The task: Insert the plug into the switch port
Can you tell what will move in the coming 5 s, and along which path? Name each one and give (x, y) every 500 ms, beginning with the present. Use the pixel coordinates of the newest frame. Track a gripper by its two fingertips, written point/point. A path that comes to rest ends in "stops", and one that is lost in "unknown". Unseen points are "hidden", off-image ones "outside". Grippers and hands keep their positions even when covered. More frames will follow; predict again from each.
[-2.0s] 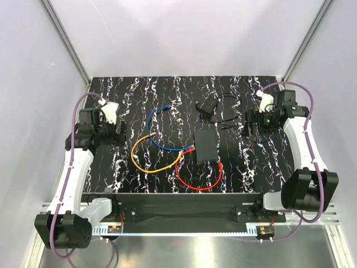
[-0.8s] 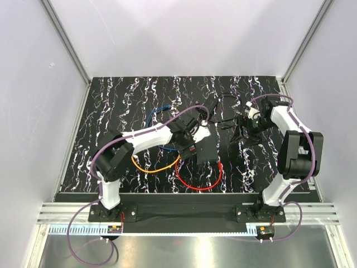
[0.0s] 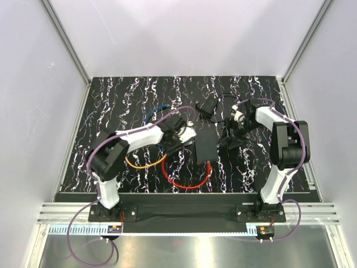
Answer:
black network switch: (206, 146) (206, 146) (195, 140) (189, 137) (189, 137) (188, 136) (183, 135) stops
blue ethernet cable: (160, 131) (140, 135) stops
yellow ethernet cable: (143, 150) (124, 145) stops
red ethernet cable: (184, 170) (159, 170) stops
robot's left gripper: (166, 146)/(170, 153) (144, 148)/(148, 153) (140, 137)/(152, 146) (152, 135)/(163, 143) (169, 146)/(173, 153) (168, 133)/(173, 139) (179, 128)/(184, 132) (176, 124)/(184, 131) (175, 123)/(182, 131) stops
robot's right gripper: (219, 144)/(229, 148) (211, 148)/(219, 151) (199, 144)/(206, 149) (195, 133)/(203, 136) (205, 137)/(207, 137) (201, 141)/(202, 141) (192, 143)/(194, 144) (218, 127)/(229, 125) (230, 127)/(232, 125) (228, 126)/(230, 122) (225, 130)/(227, 126)

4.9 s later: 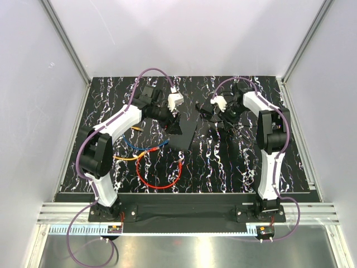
robot's left gripper: (176, 124)/(182, 133) (175, 124)/(182, 132) (179, 123)/(187, 124) (192, 127)/(196, 125) (194, 127)/(196, 126) (195, 128)/(196, 127) (196, 128)/(196, 128) (196, 127)/(196, 127) (192, 129)/(195, 126) (173, 111)/(179, 110) (172, 123)/(178, 122)
robot's right gripper: (226, 130)/(228, 126) (225, 127)/(225, 127) (210, 120)/(210, 120) (201, 129)/(201, 129) (198, 130)/(198, 130) (198, 130)/(198, 130) (197, 132)/(199, 128) (199, 133)/(200, 130) (200, 131)/(200, 131) (209, 137)/(209, 137) (206, 134)/(206, 134)

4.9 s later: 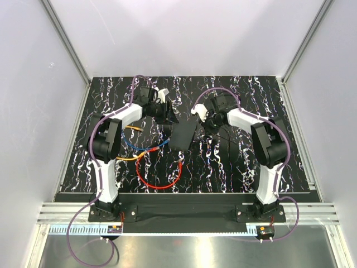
robot's left gripper: (172, 124)/(178, 122) (173, 124)/(179, 123) (173, 124)/(179, 123) (173, 124)/(179, 122) (173, 124)/(179, 122) (175, 124)/(179, 123) (175, 122)/(179, 122) (177, 121)/(180, 121) (178, 120)/(181, 120) (179, 119)/(181, 119) (181, 118)/(182, 117)
robot's right gripper: (207, 133)/(207, 133) (205, 132)/(205, 132) (203, 131)/(203, 131) (202, 132)/(202, 132) (200, 131)/(200, 131) (199, 130)/(199, 130) stops

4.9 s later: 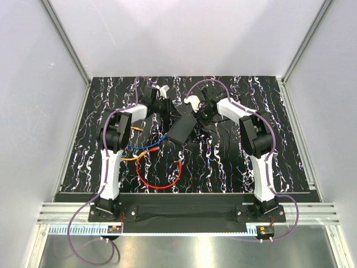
black network switch: (182, 129) (187, 135) (193, 140) (195, 141) stops
robot's left gripper: (180, 118)/(182, 117) (180, 117)/(184, 116) (181, 134)/(186, 132) (181, 138)/(186, 136) (155, 122)/(162, 126) (154, 135)/(158, 141) (158, 138)/(161, 143) (160, 141)/(161, 142) (165, 138)/(165, 138) (166, 139)/(167, 140) (167, 139)/(167, 140)
robot's right gripper: (198, 127)/(198, 127) (199, 128)/(199, 128) (204, 130)/(204, 130) (206, 133)/(207, 125) (211, 126)/(215, 113) (205, 118)/(213, 113) (203, 120)/(212, 117) (194, 114)/(201, 114) (177, 125)/(182, 126) (173, 131)/(177, 133) (173, 136)/(173, 136)

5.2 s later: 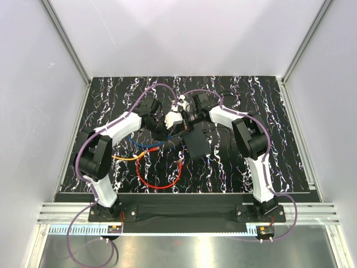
robot's right gripper: (173, 136)/(173, 136) (172, 137)/(172, 137) (172, 137)/(172, 137) (192, 127)/(197, 130) (200, 119)/(205, 119) (197, 127)/(202, 128) (193, 129)/(197, 129) stops

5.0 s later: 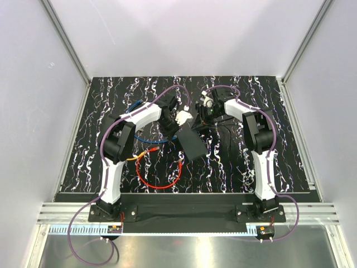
black network switch: (191, 143) (191, 143) (193, 142) (196, 140) (199, 139) (205, 140) (210, 140) (211, 140) (208, 146) (205, 152) (205, 152)
blue ethernet cable: (146, 127) (146, 127) (147, 127) (149, 130) (150, 131) (153, 131) (156, 129) stops
robot's left gripper: (171, 140)/(171, 140) (171, 139)/(171, 140) (172, 140)/(172, 140) (174, 142)/(175, 142) (177, 142)/(177, 143) (183, 141)/(183, 141) (188, 137)/(188, 137) (188, 138)/(189, 138) (185, 141)/(185, 141) stops
robot's right gripper: (192, 129)/(194, 130) (192, 129)/(194, 129) (192, 128)/(193, 128) (191, 126)/(193, 126) (192, 124)/(194, 125) (196, 123)/(202, 124) (212, 113)/(214, 112) (221, 135)/(222, 135) (215, 147)/(217, 144) (221, 140)/(222, 134) (219, 138)/(218, 134)

